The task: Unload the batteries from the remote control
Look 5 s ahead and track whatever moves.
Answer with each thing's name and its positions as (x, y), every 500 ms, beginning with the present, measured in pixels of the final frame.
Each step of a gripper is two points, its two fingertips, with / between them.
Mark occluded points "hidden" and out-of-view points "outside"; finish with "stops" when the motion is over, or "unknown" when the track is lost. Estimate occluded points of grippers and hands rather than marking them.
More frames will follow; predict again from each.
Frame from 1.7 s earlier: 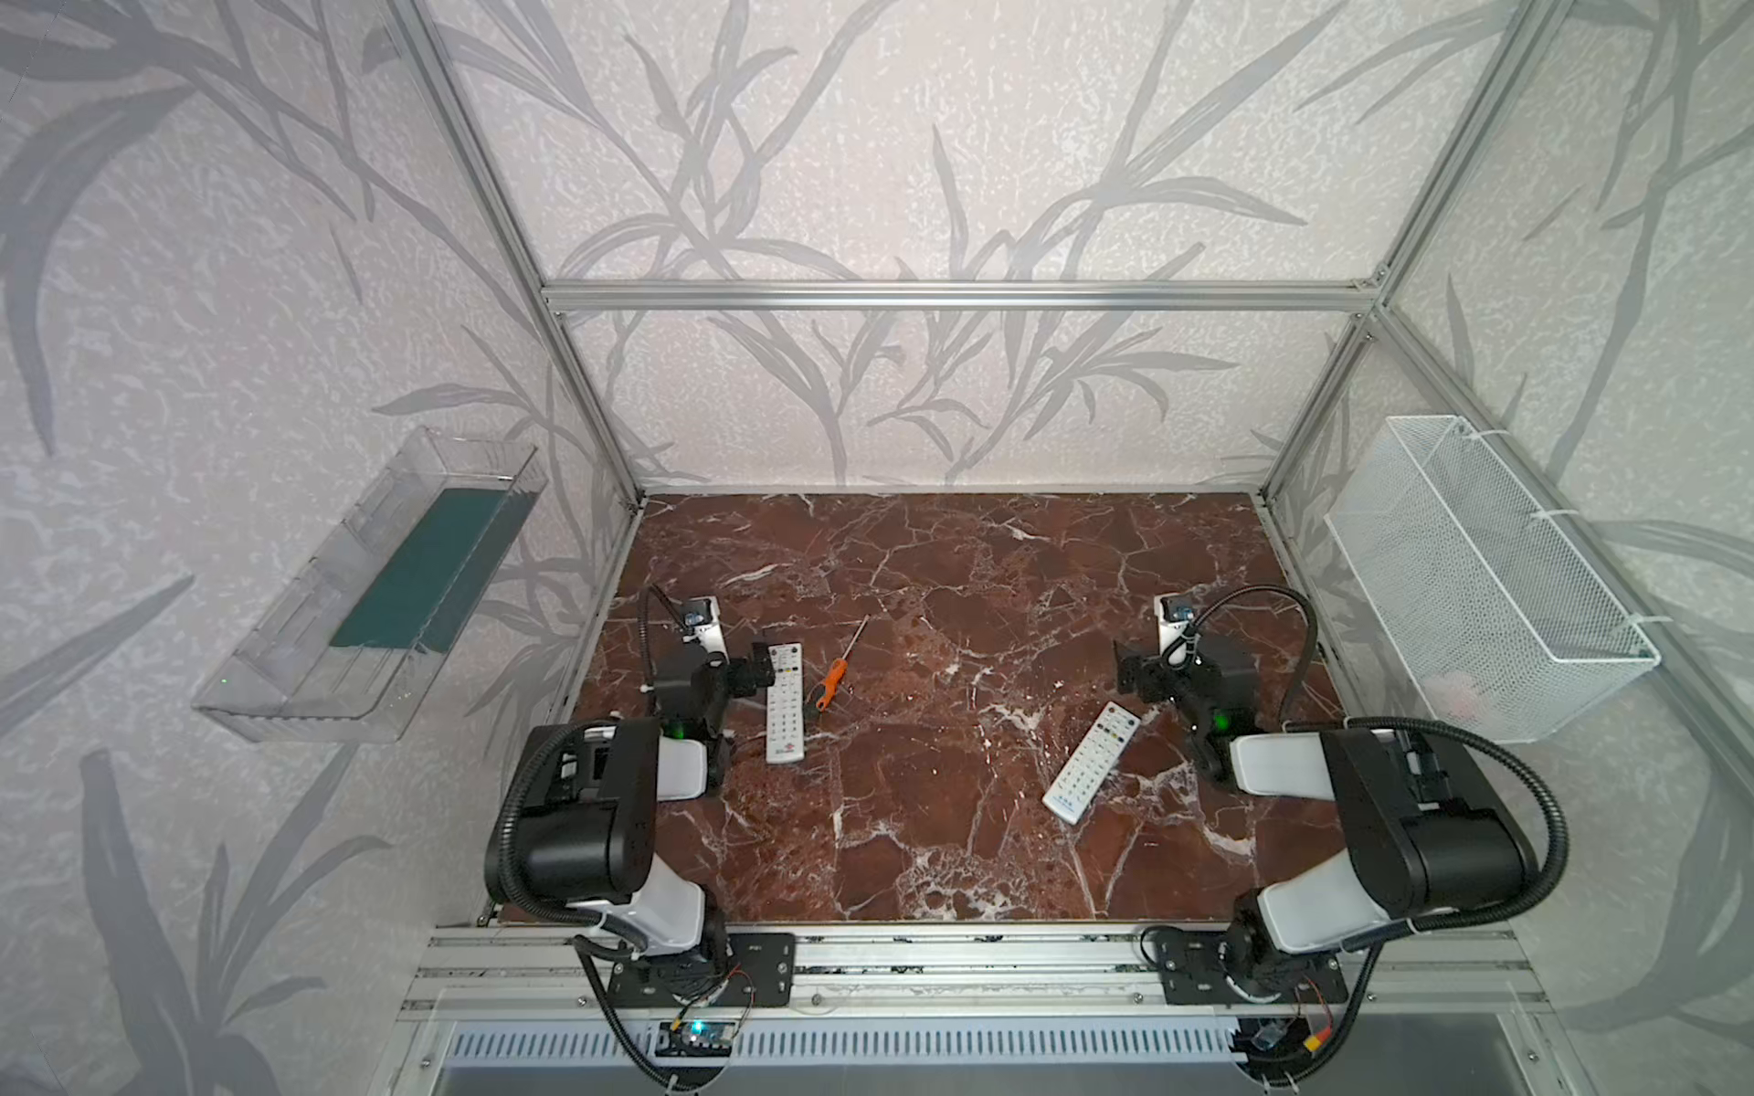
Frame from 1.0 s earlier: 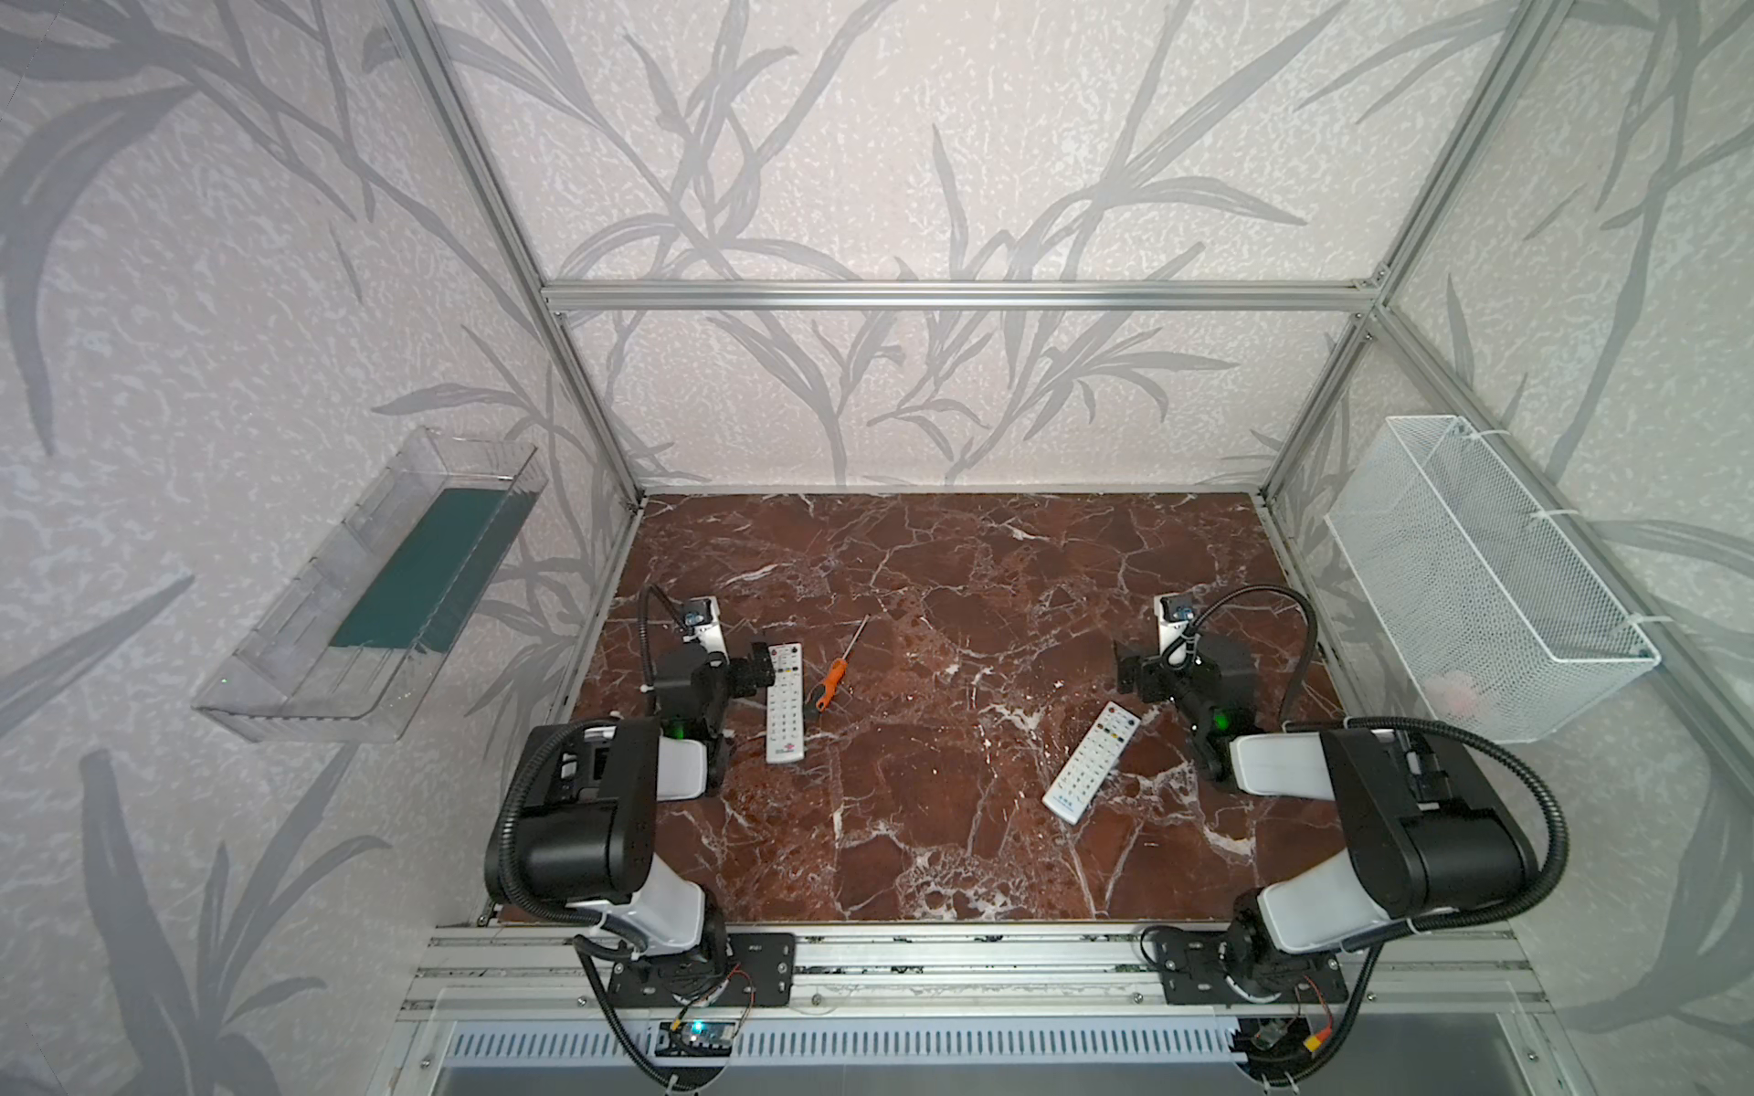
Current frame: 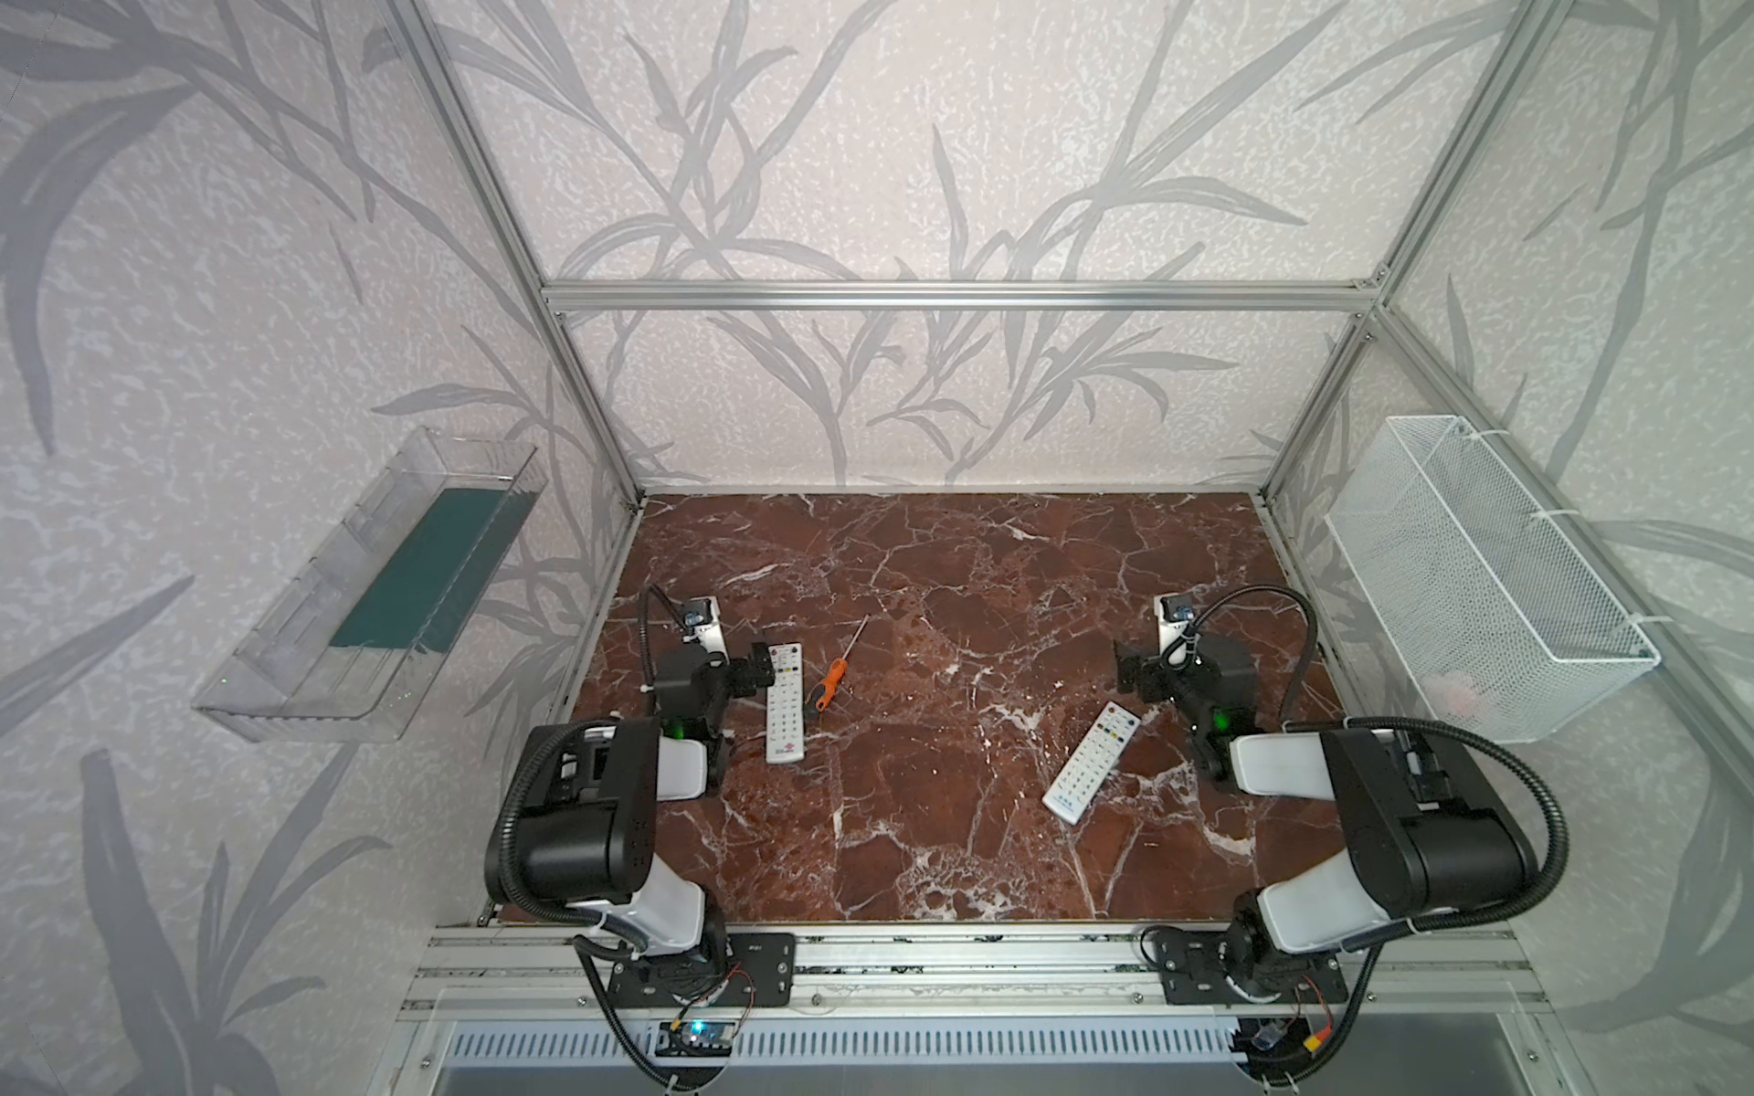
long white remote control: (1091, 762) (1091, 762) (1091, 762) (1091, 762) (1091, 762) (1091, 762) (1086, 760) (1045, 720) (1000, 667) (1011, 634) (1018, 620)
robot's left gripper: (697, 638)/(760, 633) (650, 592)/(715, 566) (846, 626)/(911, 632) (1034, 705)/(1092, 742) (1057, 760)/(1106, 797) (1055, 766)/(1097, 797) (1056, 774)/(1085, 795) (1004, 765)/(1032, 780) (983, 704)/(1003, 707) (1003, 676)/(1012, 678) (1010, 668)/(1015, 669)
robot's right gripper: (1119, 642)/(1181, 631) (1154, 566)/(1222, 573) (1160, 638)/(1224, 664) (1174, 707)/(1237, 744) (1175, 707)/(1238, 743) (1171, 705)/(1232, 740) (1167, 706)/(1226, 740) (1150, 695)/(1201, 729) (1058, 677)/(1080, 690) (1009, 654)/(1012, 649) (1005, 642)/(1006, 637)

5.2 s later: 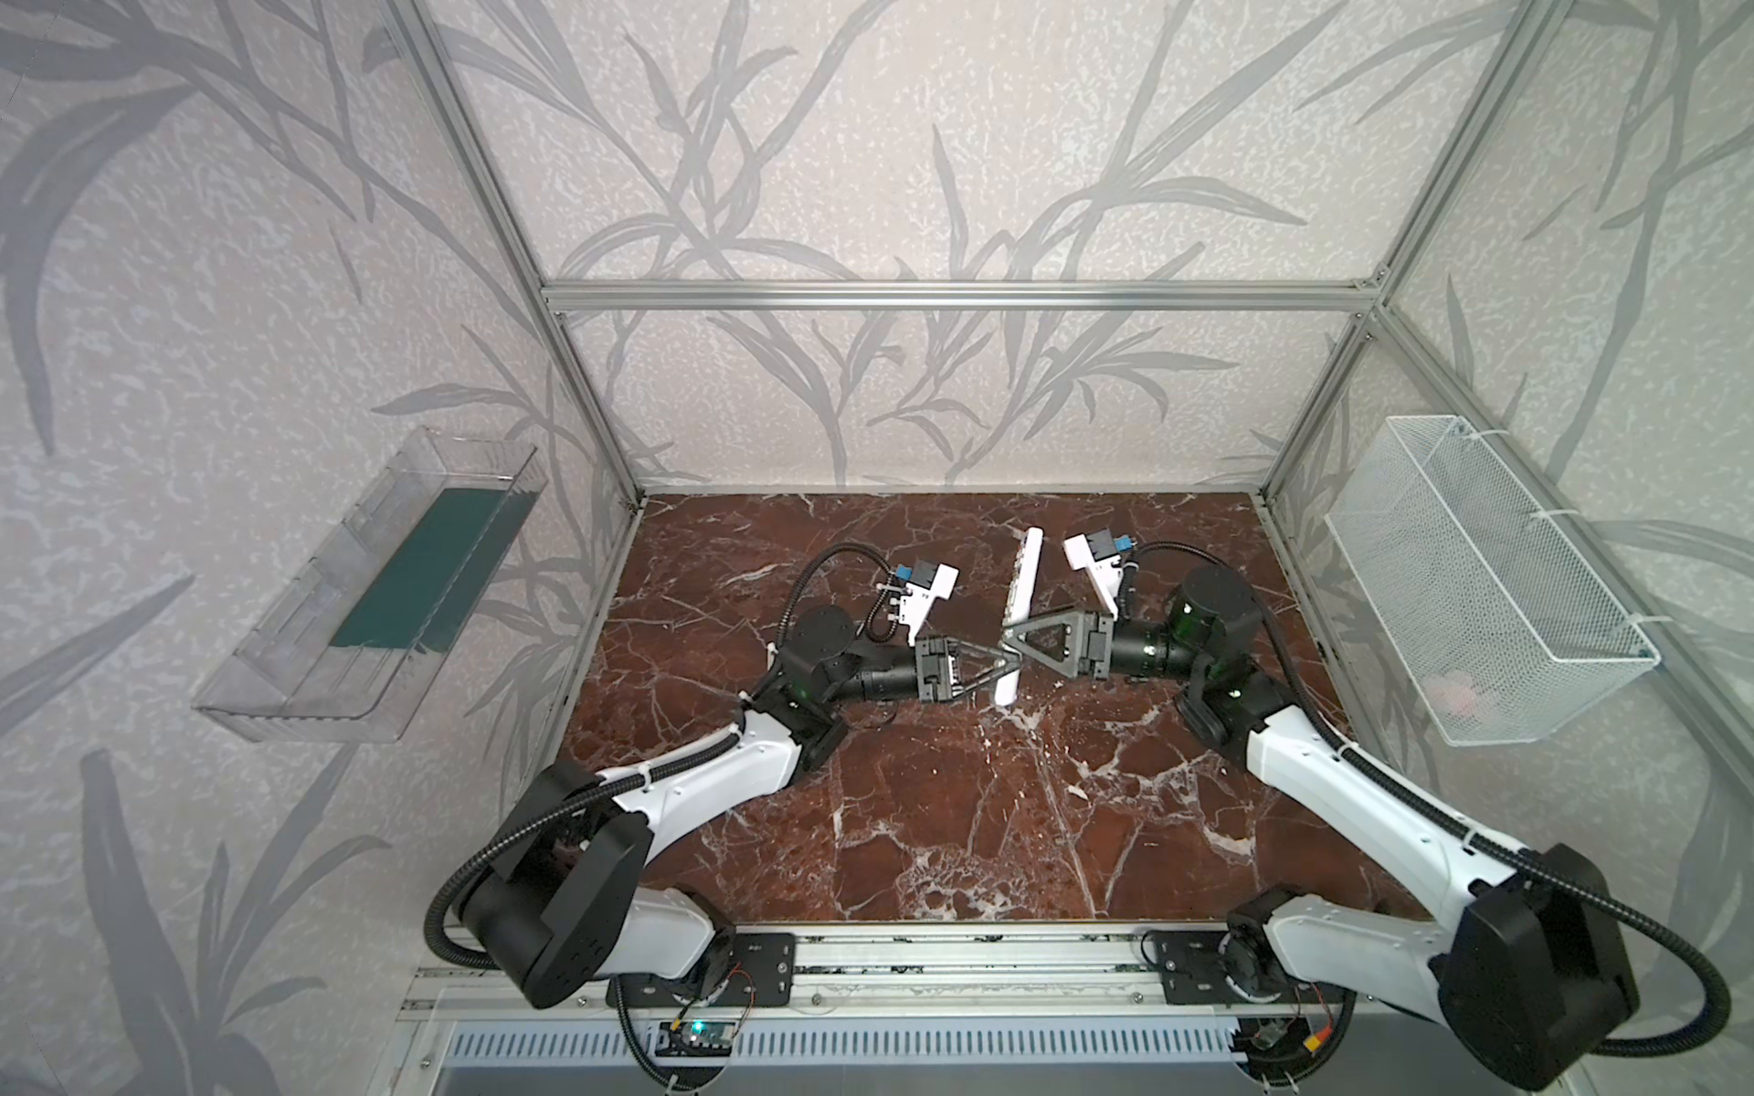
long white remote control: (1020, 616) (1022, 622) (1011, 658) (1000, 693) (986, 711) (979, 717) (966, 723) (936, 728) (918, 728) stops
small white battery cover: hidden hidden hidden hidden hidden hidden (989, 751) (966, 746) (948, 741) stops
robot's left gripper: (1012, 665)/(1016, 665) (1012, 666)/(1015, 668) (986, 679)/(1003, 683) (941, 672)/(968, 674) (950, 680)/(969, 680) (955, 684)/(964, 683) (950, 689)/(955, 688) (908, 707)/(914, 706) (887, 711)/(894, 709) stops
robot's right gripper: (1005, 637)/(1004, 632) (1000, 642)/(1000, 639) (1013, 637)/(1027, 628) (992, 722)/(1011, 700) (976, 744)/(993, 716) (978, 749)/(993, 718) (974, 748)/(1008, 697) (1009, 736)/(1052, 742) (959, 763)/(1007, 775) (930, 745)/(977, 760) (919, 729)/(960, 747)

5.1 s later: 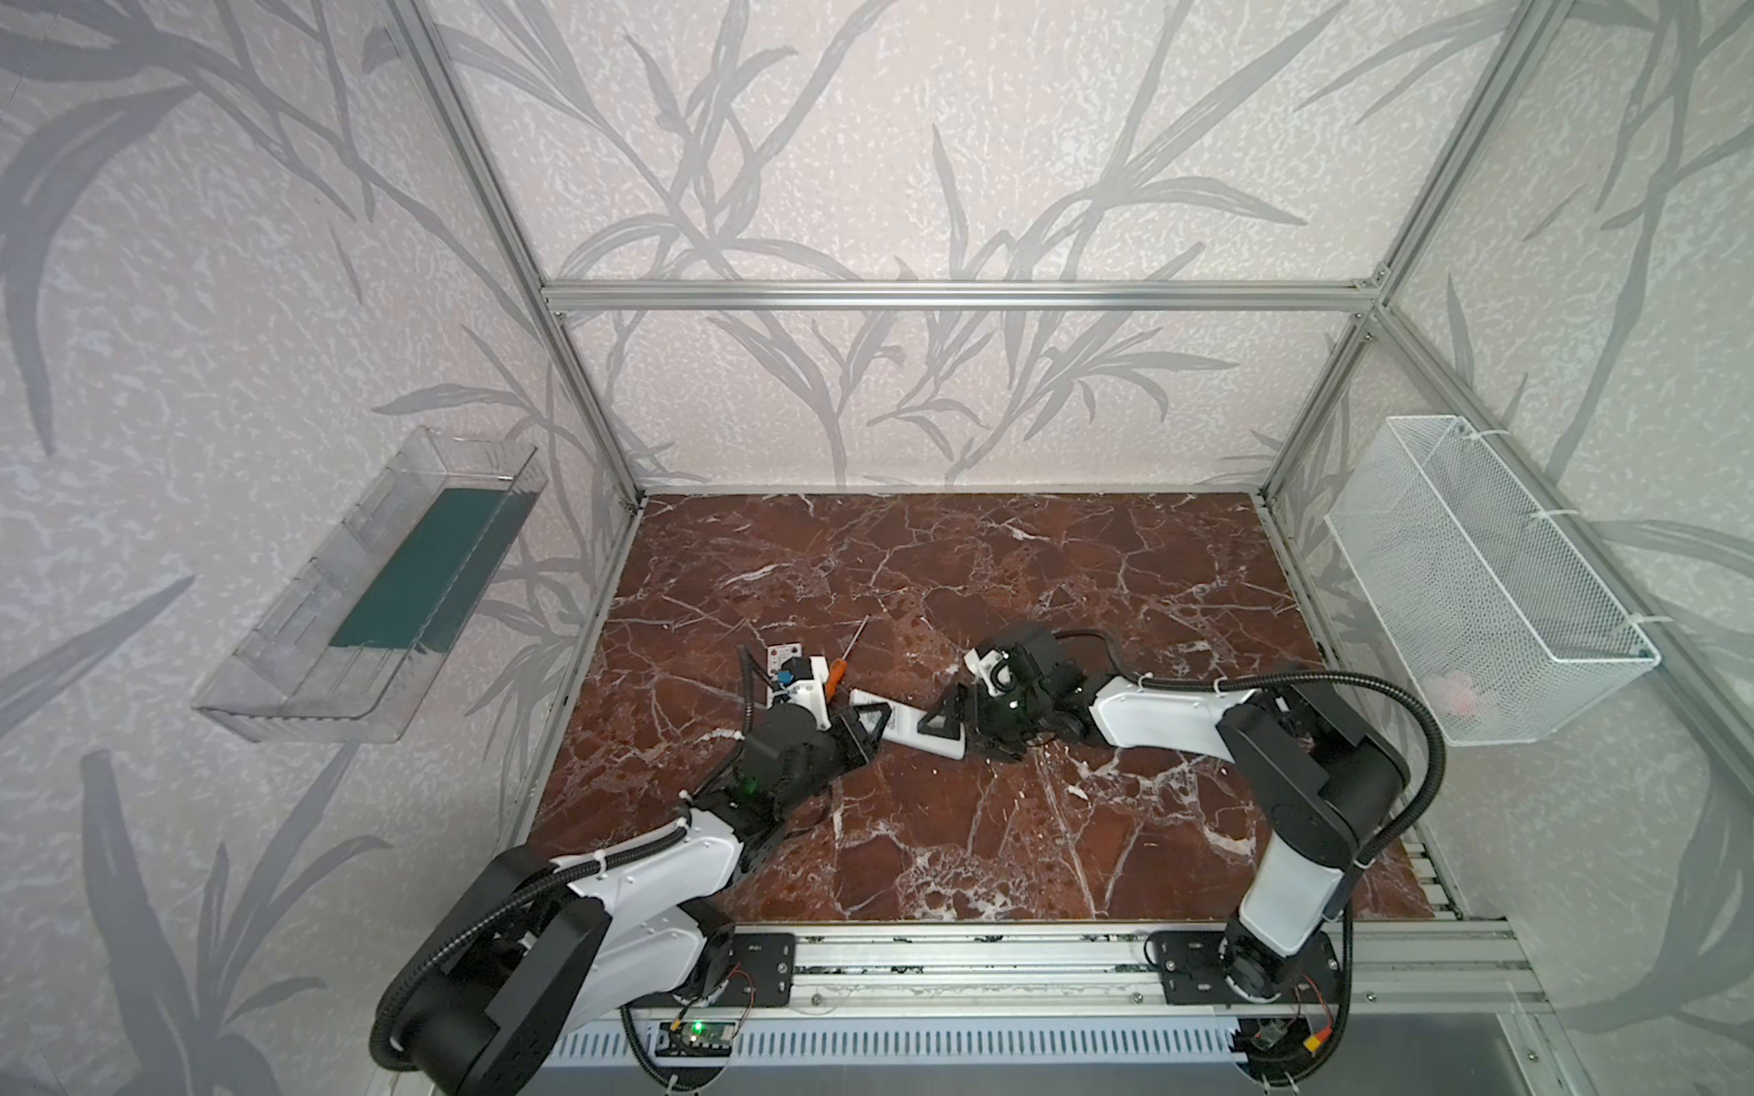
long white remote control: (907, 723) (907, 723) (902, 721) (902, 721) (906, 721) (914, 722) (930, 720) (956, 730) (956, 739) stops
small white battery cover: (937, 734) (937, 734) (932, 732) (932, 732) (948, 734) (1000, 746) (1035, 751) stops
robot's left gripper: (883, 713)/(889, 710) (882, 713)/(888, 710) (879, 710)/(885, 707) (878, 711)/(884, 708) (888, 711)/(895, 710) (891, 708)/(899, 707) (909, 701)/(917, 699) (912, 727)/(938, 720) (891, 736)/(944, 720) (835, 702)/(898, 690) (826, 669)/(876, 680)
robot's right gripper: (921, 729)/(960, 747) (925, 731)/(962, 745) (915, 724)/(953, 741) (920, 724)/(961, 735) (935, 726)/(992, 716) (1036, 736)/(1100, 731) (991, 740)/(1042, 735) stops

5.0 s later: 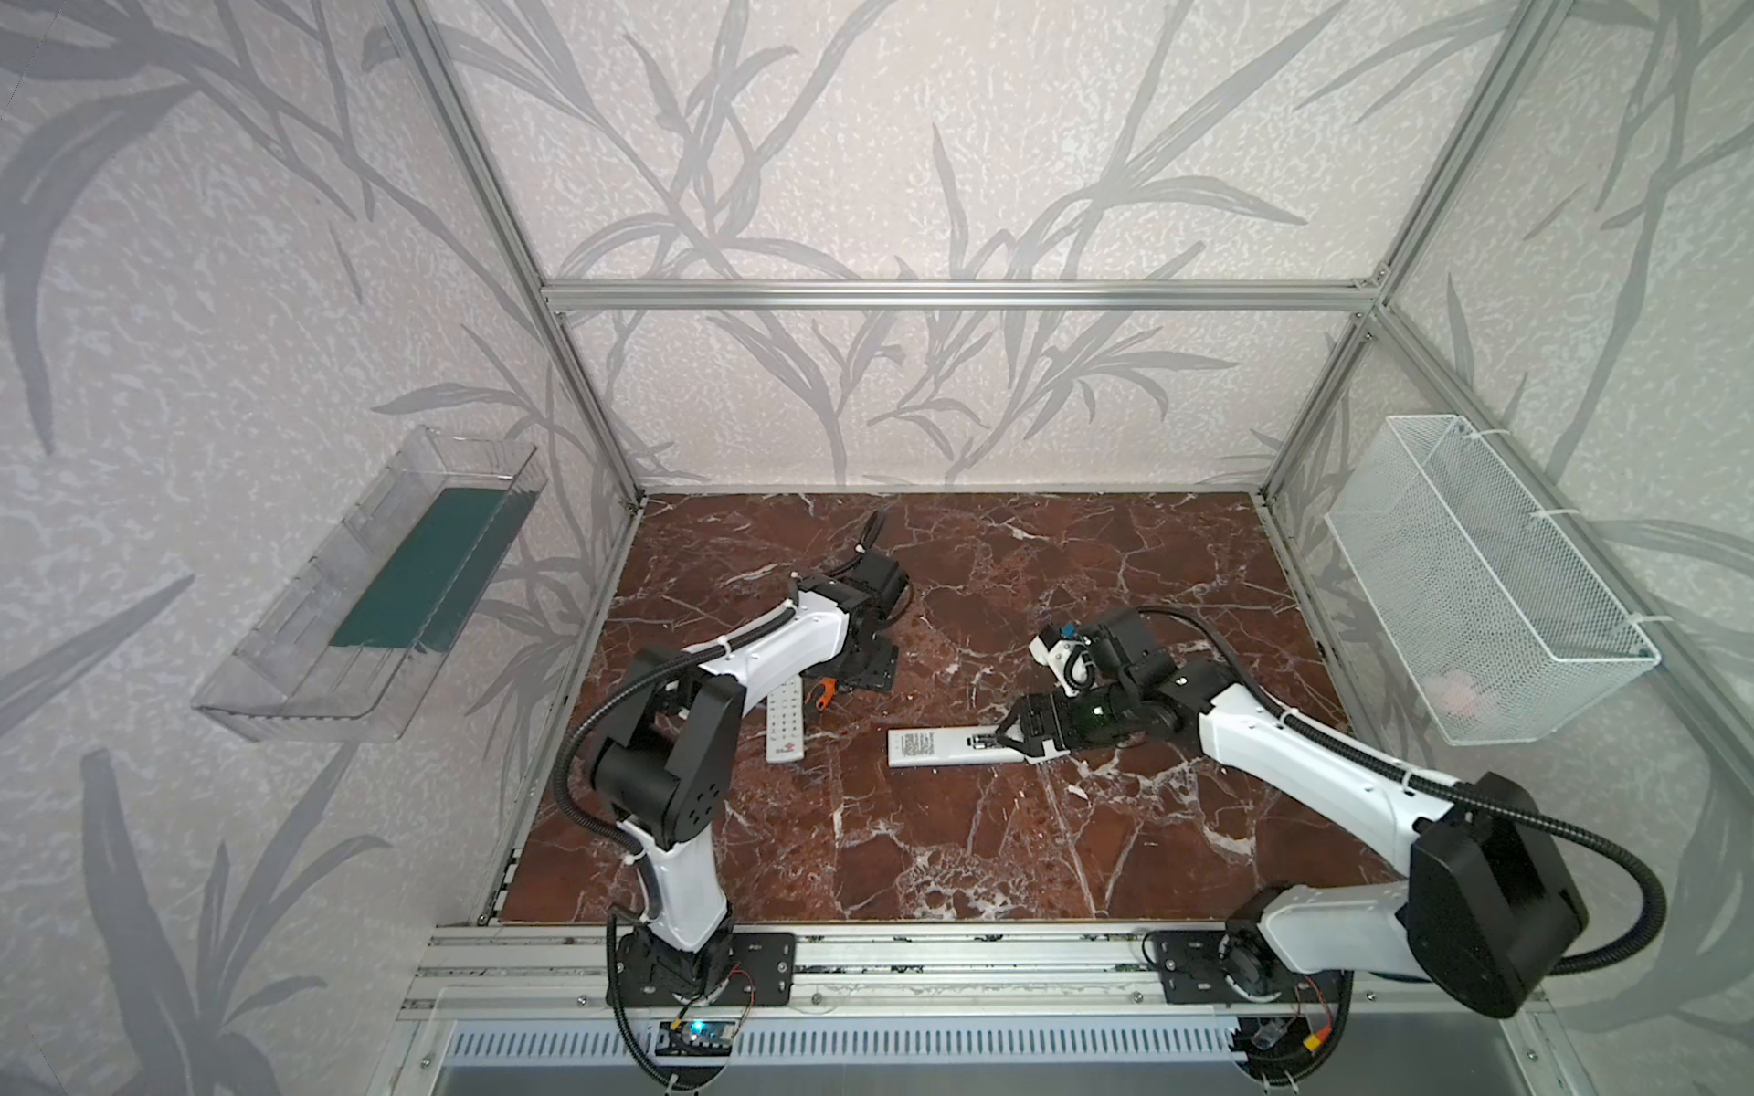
orange-handled screwdriver: (839, 666) (839, 666) (841, 669) (867, 675) (910, 655) (918, 630) (932, 633) (937, 636) (942, 636) (1014, 624) (1072, 674)
robot's left gripper: (826, 670)/(876, 680) (824, 671)/(861, 683) (836, 671)/(848, 674) (869, 667)/(878, 666) (907, 654)/(911, 648) (920, 627)/(920, 620) (938, 630)/(937, 622) (943, 632)/(942, 624) (946, 632)/(944, 624) (886, 636)/(886, 614) (869, 649)/(912, 652)
robot's right gripper: (1000, 737)/(1047, 732) (1003, 740)/(1051, 734) (1004, 740)/(1051, 735) (1013, 729)/(1061, 720) (991, 693)/(1019, 685) (977, 671)/(1007, 663) (956, 656)/(983, 647) (945, 652)/(965, 645) (952, 646)/(961, 642) (1033, 631)/(1043, 630) (1078, 683)/(1091, 680)

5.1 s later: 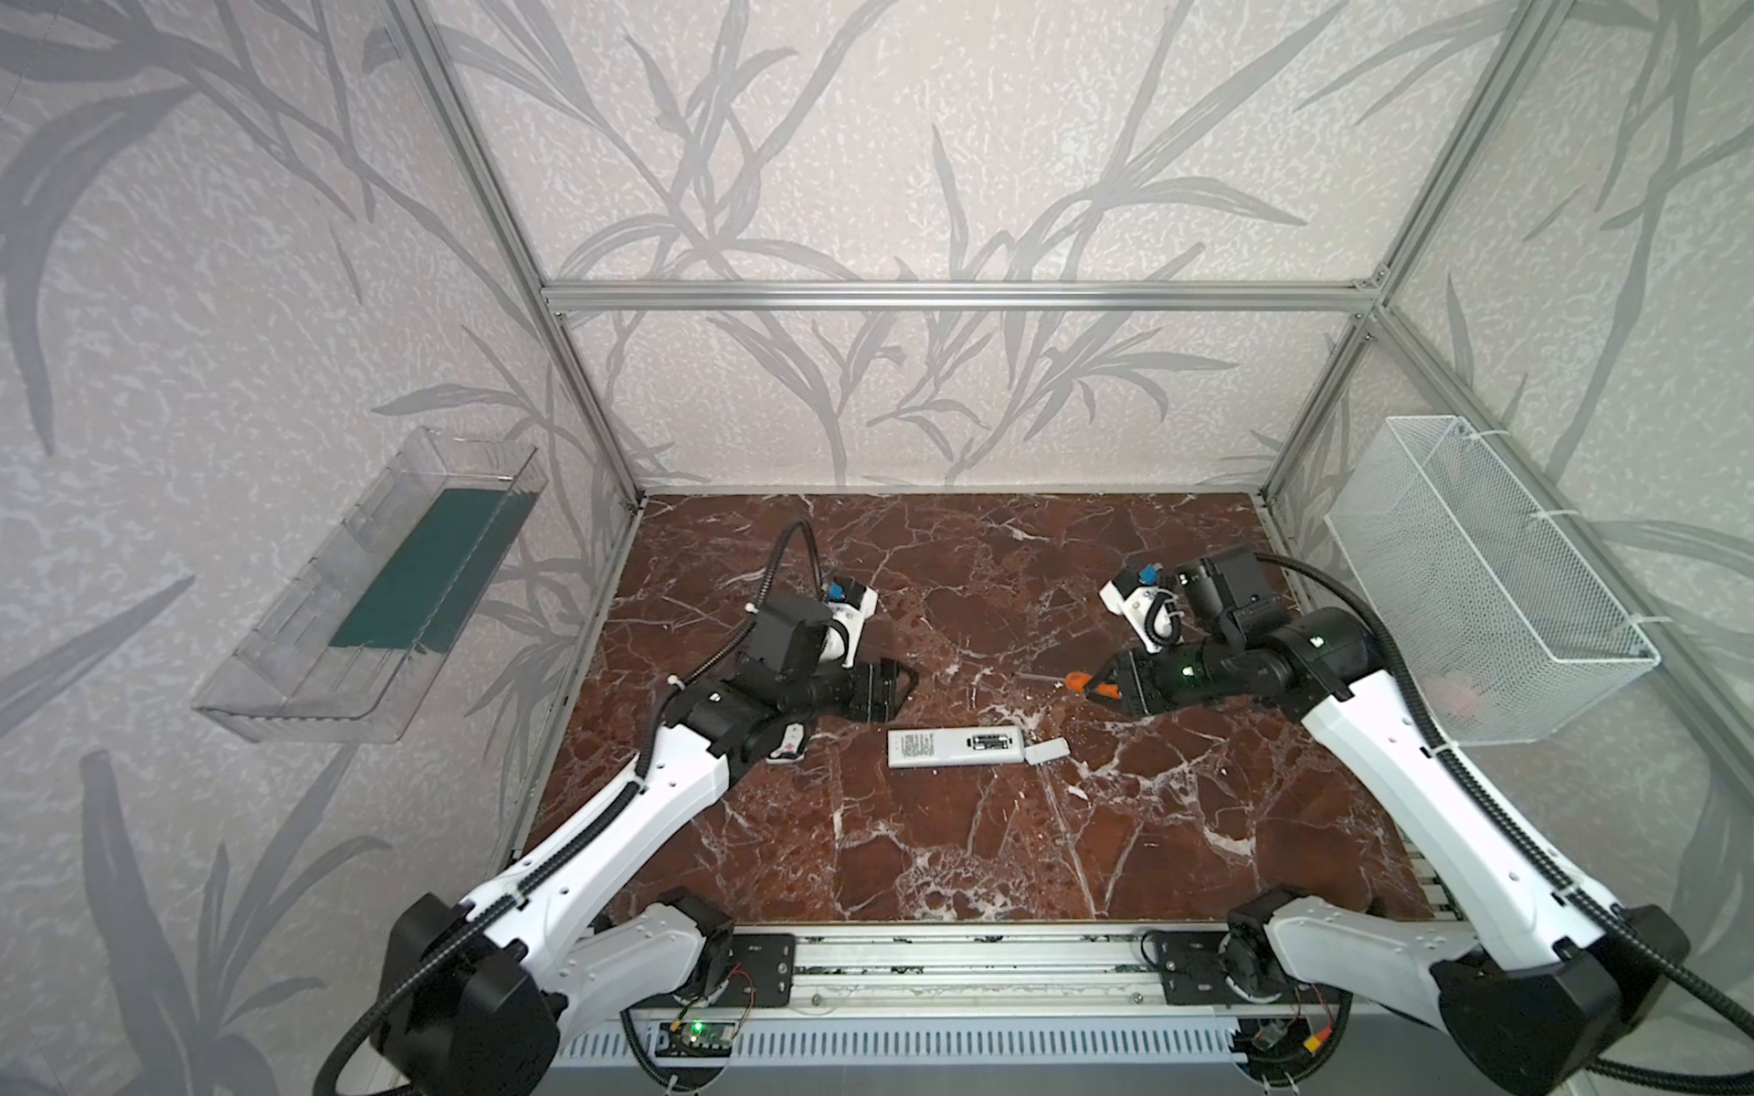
orange-handled screwdriver: (1080, 682) (1090, 712) (1085, 712) (1087, 713) (1097, 716) (1101, 727) (1087, 749) (1071, 753) stops
robot's left gripper: (873, 668)/(918, 679) (896, 704)/(916, 771) (905, 723)/(907, 792) (903, 711)/(907, 771) (907, 725)/(905, 772) (913, 740)/(910, 770) stops
robot's right gripper: (1088, 692)/(1101, 689) (1100, 722)/(1114, 718) (1094, 721)/(1107, 718) (1096, 722)/(1110, 719) (1114, 719)/(1128, 716) (1120, 733)/(1135, 729) (1111, 752)/(1126, 749) (1096, 756)/(1111, 756) (1085, 743)/(1100, 744) stops

